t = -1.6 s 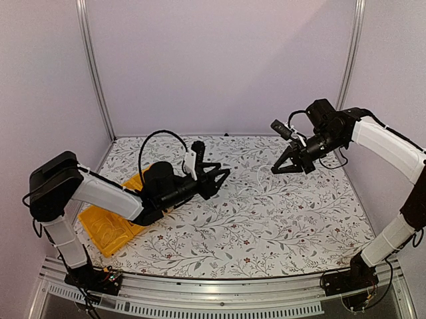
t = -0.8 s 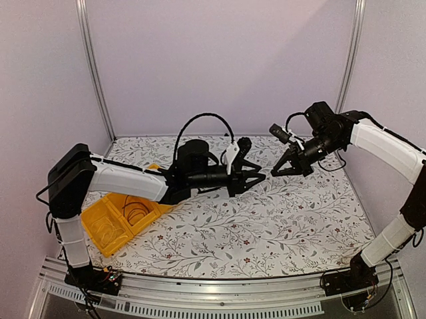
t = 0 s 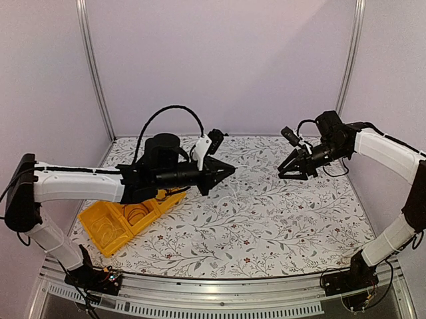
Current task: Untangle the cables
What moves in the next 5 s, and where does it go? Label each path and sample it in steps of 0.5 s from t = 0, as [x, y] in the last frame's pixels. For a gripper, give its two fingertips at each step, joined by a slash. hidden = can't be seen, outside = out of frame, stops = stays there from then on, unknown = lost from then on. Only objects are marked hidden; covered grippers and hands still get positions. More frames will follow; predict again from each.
thin white cable: [230, 192] [162, 214] [112, 224] [105, 229] [104, 231] [104, 231] [104, 231] [104, 231] hidden hidden hidden
thin white cable: [253, 195] [253, 195] [253, 195] [253, 195] [253, 195] [253, 195] [253, 195] [253, 195] [253, 195] [253, 177] [251, 184]
robot's left gripper: [234, 170]/[234, 170] [151, 191]/[152, 191] [103, 210]/[103, 210] [85, 210]/[98, 207] [110, 187]/[120, 185] [187, 183]/[197, 186] [215, 208]/[225, 213] [231, 190]/[243, 198] [236, 186]/[247, 189] [245, 185]/[245, 185] [222, 190]/[229, 191]
robot's right gripper: [279, 177]/[278, 171] [280, 189]/[281, 182] [280, 190]/[281, 183] [280, 192]/[280, 185] [280, 190]/[282, 184] [274, 189]/[279, 183] [260, 194]/[264, 190] [260, 193]/[260, 193] [257, 190]/[257, 190] [265, 176]/[265, 176] [271, 183]/[271, 183]

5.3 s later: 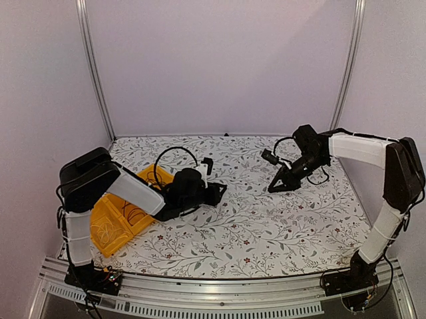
thin white cable: [250, 191] [258, 191] [253, 193] [250, 193] [250, 193] [268, 184] [265, 180] [261, 173] [263, 171] [263, 191] [203, 196]
robot's left gripper: [216, 185]/[225, 187] [235, 180]/[244, 182] [234, 184]/[242, 185] [244, 181]/[246, 181] [219, 174]/[219, 174] [175, 134]/[175, 134] [194, 154]/[204, 158] [239, 171]/[248, 187] [263, 186]/[268, 201] [271, 189]/[271, 190] [214, 169]/[214, 169]
robot's right gripper: [270, 190]/[270, 189] [278, 192]/[281, 187] [256, 194]/[259, 187] [250, 192]/[252, 190] [266, 192]/[266, 192] [283, 177]/[283, 177] [281, 169]/[281, 169] [273, 165]/[273, 165] [277, 162]/[277, 162] [278, 166]/[277, 162] [280, 182]/[281, 171]

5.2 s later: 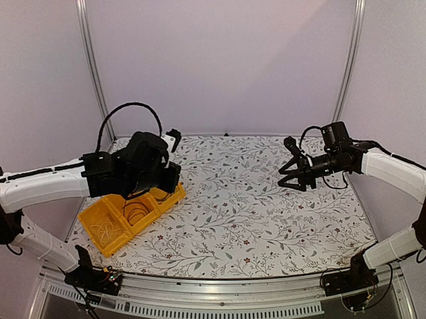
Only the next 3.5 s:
thin white cable: [178, 196] [146, 204] [113, 212] [101, 220] [104, 221] [105, 225] stops
robot's left gripper: [178, 170]/[178, 170] [99, 169]/[99, 169] [85, 176]/[85, 175] [92, 192]/[92, 192] [90, 197]/[101, 195] [94, 193]/[105, 190] [131, 160]/[141, 161] [147, 113]/[167, 115]
robot's right gripper: [279, 184]/[280, 172] [278, 186]/[279, 175] [278, 189]/[279, 177] [277, 192]/[278, 181] [277, 194]/[278, 183] [277, 194]/[278, 184] [285, 177]/[292, 166] [298, 129]/[318, 120]

